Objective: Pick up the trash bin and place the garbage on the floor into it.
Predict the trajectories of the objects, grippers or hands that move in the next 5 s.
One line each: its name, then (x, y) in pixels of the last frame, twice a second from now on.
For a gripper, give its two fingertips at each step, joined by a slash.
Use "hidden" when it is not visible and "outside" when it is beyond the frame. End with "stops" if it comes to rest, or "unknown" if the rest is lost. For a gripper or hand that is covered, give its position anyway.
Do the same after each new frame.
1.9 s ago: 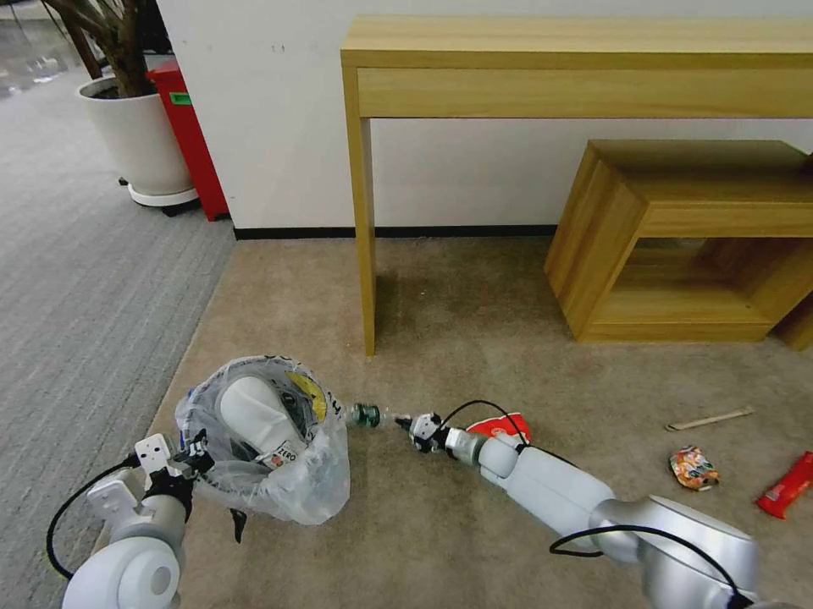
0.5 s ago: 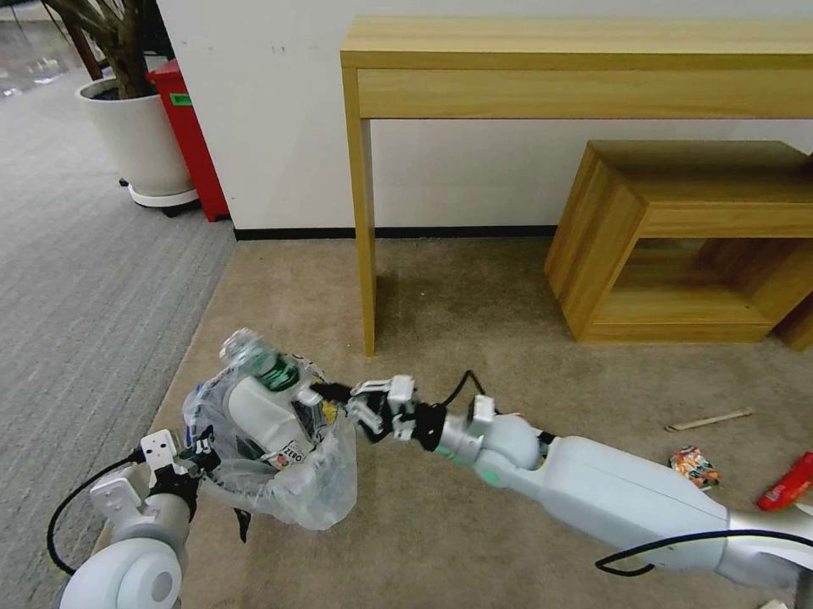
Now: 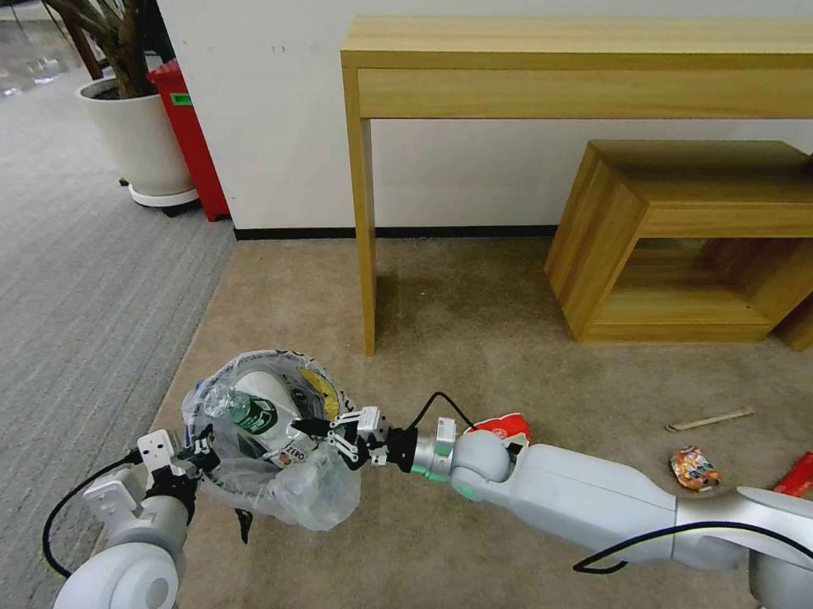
trash bin with plastic liner: (272, 440) (273, 439) (268, 443) (269, 445) (269, 447) (268, 445) (268, 445) (259, 447) stops
clear plastic bottle with green label: (252, 412) (259, 454) (257, 459) (258, 462) (258, 463) (257, 461) (257, 462) (246, 463) stops
crushed red paper cup: (500, 433) (500, 433) (500, 433) (481, 433) (457, 428) (433, 424) (413, 423) (409, 422) (409, 422) (408, 455) (408, 457)
white slipper: hidden hidden hidden hidden hidden (800, 594) (779, 577) (775, 573) (775, 573) (790, 599) (790, 600)
robot's left gripper: (211, 429)/(211, 429) (211, 429)/(212, 429) (208, 433)/(209, 433) (210, 435)/(210, 435) (210, 435)/(211, 435) (208, 434)/(209, 434) (208, 434)/(209, 434) (199, 437)/(199, 436) stops
robot's right gripper: (296, 427)/(296, 427) (303, 407)/(290, 439) (375, 337)/(342, 376) (455, 304)/(416, 332) (483, 316)/(443, 341) (490, 322)/(449, 345) (495, 325)/(453, 347) (504, 322)/(460, 342) (510, 327)/(466, 348) (502, 333)/(459, 353) (495, 343)/(452, 356)

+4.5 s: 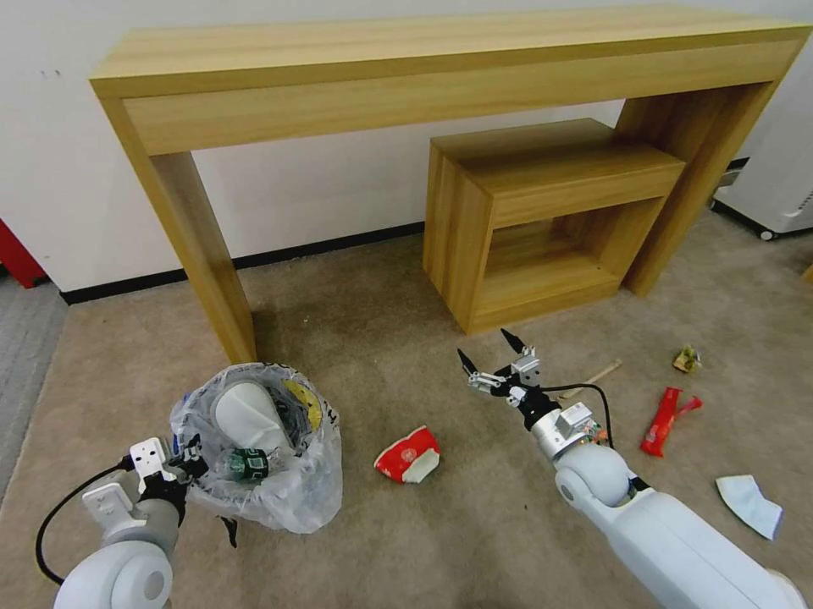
crushed red paper cup: (408, 455) (408, 457) (408, 458) (408, 459) (408, 459) (408, 459) (405, 463) (420, 445) (391, 385) (319, 375) (289, 411)
robot's right gripper: (502, 333)/(459, 353) (495, 343)/(452, 356) (498, 424)/(451, 418) (478, 451)/(433, 445) (451, 462)/(407, 458) (445, 464)/(407, 461) (431, 462)/(412, 462) (427, 434)/(427, 434) (401, 363)/(401, 363) (325, 359)/(325, 359) (292, 402)/(292, 402)

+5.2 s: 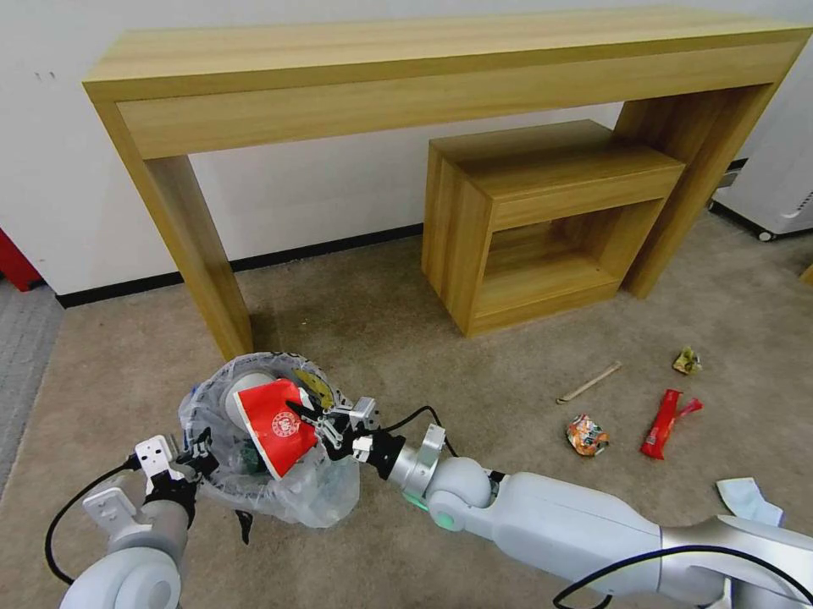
crushed red paper cup: (277, 425) (280, 426) (283, 428) (285, 433) stops
white slipper: (790, 601) (790, 601) (790, 601) (790, 601) (790, 601) hidden hidden (739, 571) hidden (587, 466) (550, 447)
robot's right gripper: (289, 403)/(289, 403) (293, 394)/(281, 406) (309, 388)/(275, 423) (348, 333)/(305, 360) (474, 287)/(429, 294) (558, 307)/(508, 307) (593, 327)/(540, 326) (606, 336)/(551, 334) (607, 343)/(552, 340) stops

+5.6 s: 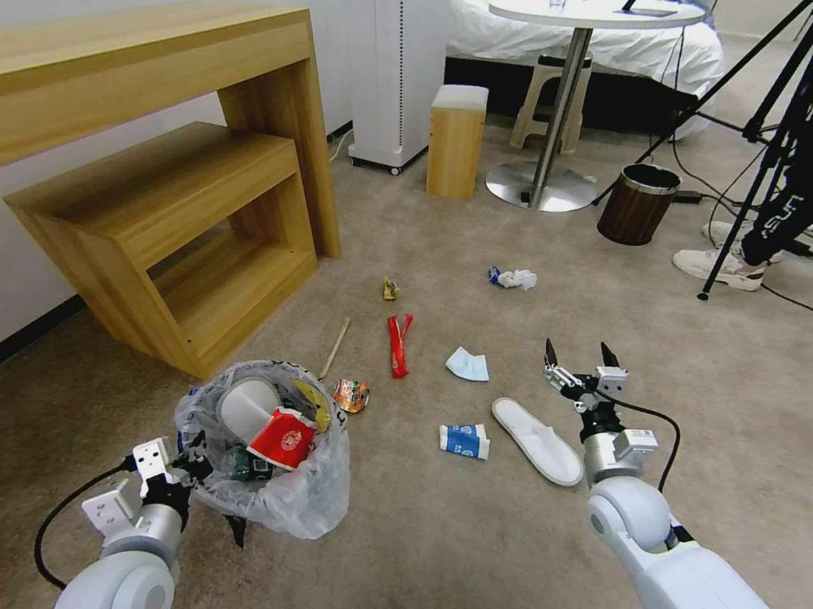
trash bin with plastic liner: (263, 449) (246, 457) (245, 455) (259, 454) (257, 457) (242, 468) (243, 474) (247, 468) (249, 467) stops
clear plastic bottle with green label: (250, 464) (231, 475) (231, 475) (243, 469) (240, 468) (222, 475) (220, 479) (225, 474) (227, 473) (231, 471) (234, 472)
crushed red paper cup: (282, 438) (266, 447) (264, 445) (277, 444) (275, 447) (260, 459) (261, 464) (265, 457) (267, 455) stops
white slipper: (537, 442) (537, 442) (537, 442) (541, 454) (545, 467) (550, 483) (553, 495) stops
robot's left gripper: (201, 437)/(201, 436) (184, 446)/(184, 446) (185, 445)/(186, 444) (198, 430)/(199, 430) (197, 429)/(198, 429) (186, 425)/(187, 425) (191, 423)/(191, 423) (193, 422)/(194, 422) (193, 424)/(194, 424) stops
robot's right gripper: (603, 346)/(549, 342) (606, 347)/(551, 344) (605, 348)/(551, 347) (602, 344)/(548, 344) (601, 350)/(547, 350) (609, 351)/(554, 350) (604, 350)/(550, 348) (597, 361)/(544, 355) (610, 425)/(557, 413) (624, 472)/(569, 470) (624, 504)/(578, 523)

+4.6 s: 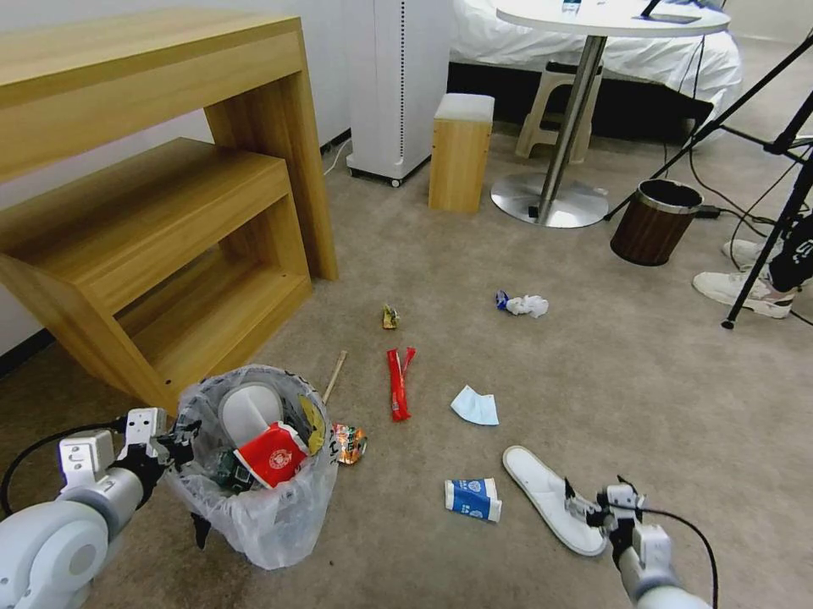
trash bin with plastic liner: (253, 466) (254, 467) (256, 469) (259, 468) (264, 466) (271, 464) (271, 462) (271, 463) (273, 463) (278, 460) (285, 456)
clear plastic bottle with green label: (232, 471) (234, 473) (236, 475) (239, 474) (244, 470) (250, 469) (250, 466) (250, 466) (252, 467) (258, 465) (263, 460)
crushed red paper cup: (272, 454) (273, 456) (274, 457) (277, 456) (281, 454) (287, 452) (287, 449) (287, 450) (289, 450) (294, 448) (300, 444)
robot's left gripper: (199, 425)/(199, 425) (198, 428)/(198, 428) (199, 430)/(200, 430) (201, 428)/(201, 428) (208, 426)/(209, 426) (215, 424)/(215, 424) (214, 421)/(214, 421) (214, 422)/(215, 422) (217, 423)/(218, 423) (225, 418)/(226, 418) (227, 415)/(228, 415)
robot's right gripper: (621, 477)/(567, 478) (628, 500)/(583, 520) (629, 486)/(590, 506) (597, 482)/(562, 501) (576, 483)/(560, 492) (571, 479)/(557, 487) (585, 490)/(553, 517) (602, 502)/(568, 529) (599, 486)/(568, 507) (578, 484)/(555, 501) (569, 488)/(553, 501)

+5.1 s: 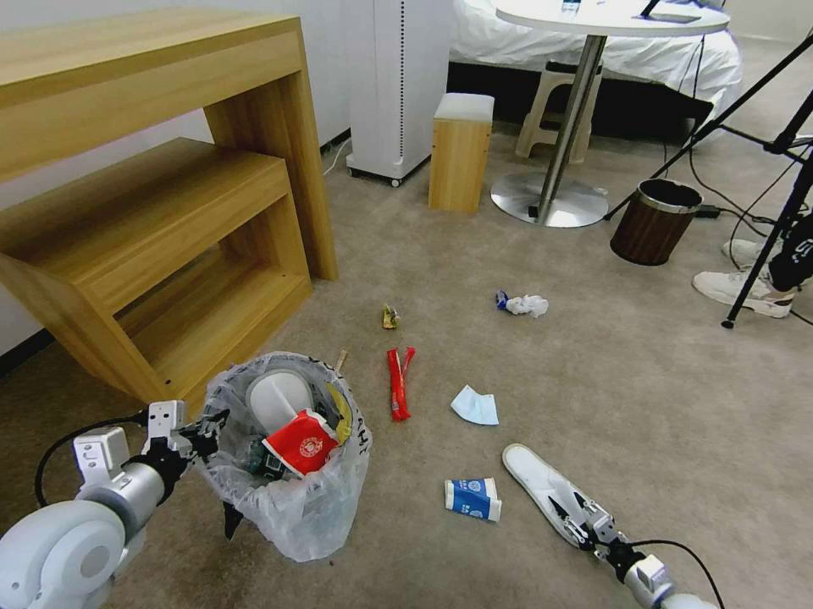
white slipper: (554, 496) (552, 494) (520, 458) (474, 400) (431, 344) (368, 343) (314, 360) (252, 371) (212, 395) (231, 412) (249, 415)
robot's right gripper: (565, 490)/(552, 500) (555, 494)/(555, 494) (541, 461)/(540, 461) (479, 409)/(479, 409) (441, 340)/(441, 340) (382, 342)/(381, 342) (330, 358)/(330, 358) (251, 371)/(251, 372) (237, 394)/(237, 395) (244, 416)/(243, 416) (290, 403)/(289, 405)

